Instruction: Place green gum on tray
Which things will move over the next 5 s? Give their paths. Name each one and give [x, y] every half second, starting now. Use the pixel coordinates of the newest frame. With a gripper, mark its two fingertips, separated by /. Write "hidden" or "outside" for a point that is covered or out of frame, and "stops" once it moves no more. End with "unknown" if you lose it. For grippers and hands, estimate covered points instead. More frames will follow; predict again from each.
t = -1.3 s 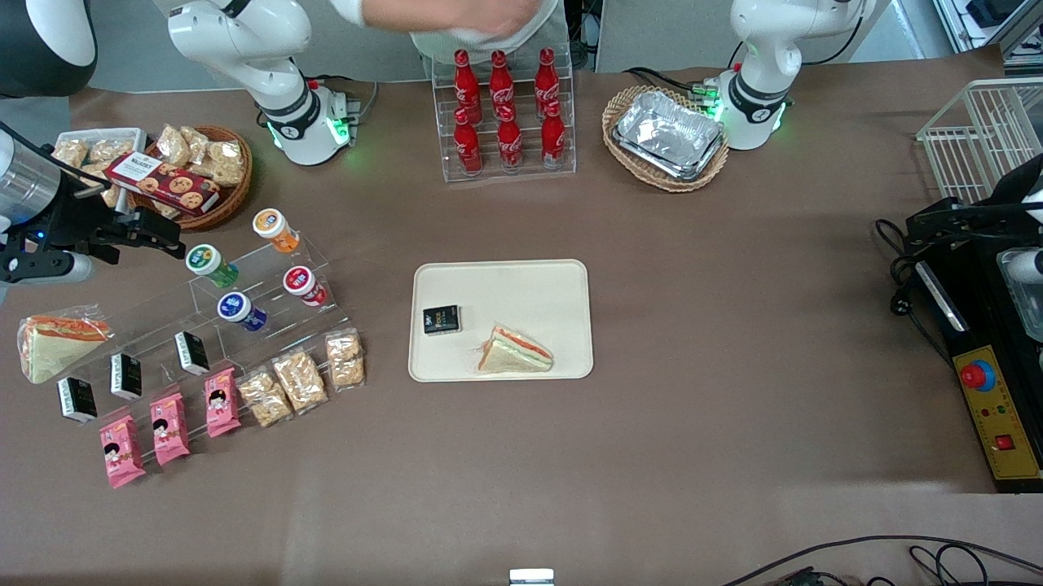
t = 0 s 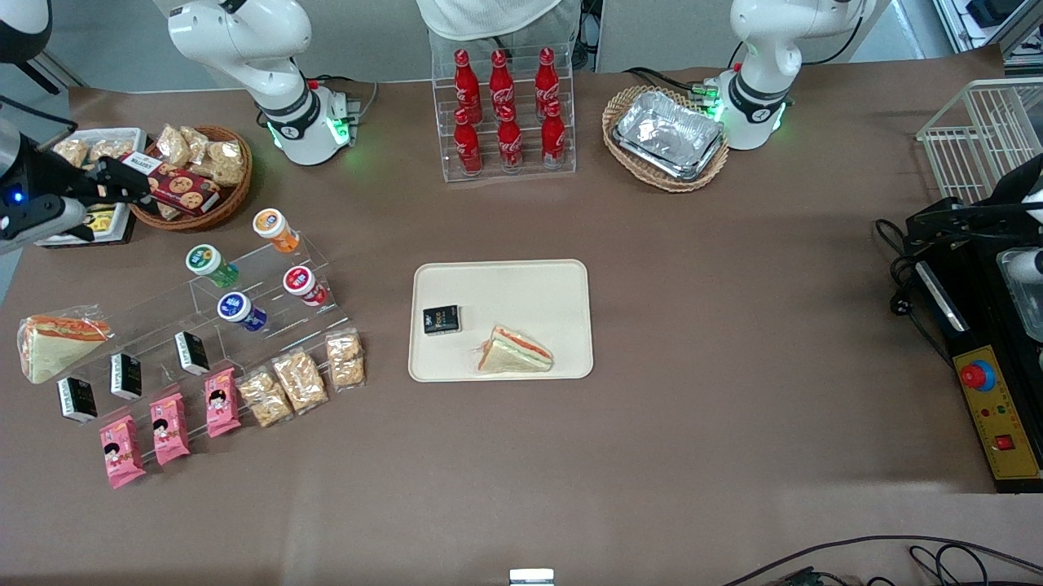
green gum bottle: [212, 265] [212, 265] [212, 265] [212, 265] [212, 265] [212, 265] [199, 260] [164, 236] [203, 204] [325, 206] [406, 236]
gripper: [98, 234]/[156, 209] [111, 218]/[166, 194] [138, 250]/[189, 227] [174, 266]/[220, 246] [185, 271]/[230, 253] [199, 274]/[226, 262] [193, 273]/[220, 262] [144, 238]/[175, 225] [167, 207]/[201, 197] [310, 197]/[344, 195] [396, 232]/[426, 234]

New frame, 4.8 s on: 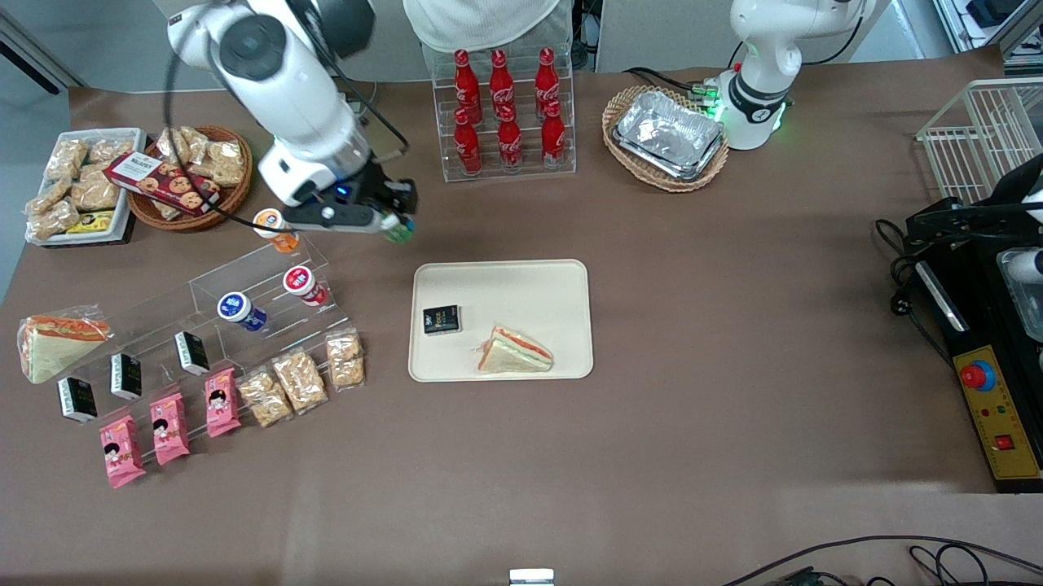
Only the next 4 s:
green gum bottle: [393, 226] [434, 258] [458, 272] stops
gripper: [375, 219]/[406, 220] [418, 254]/[445, 258] [445, 269]/[469, 273] [446, 278]/[470, 282] [439, 277]/[477, 283] [436, 279]/[476, 286] [421, 251]/[468, 261] [362, 218]/[420, 225] [203, 239]/[265, 234]

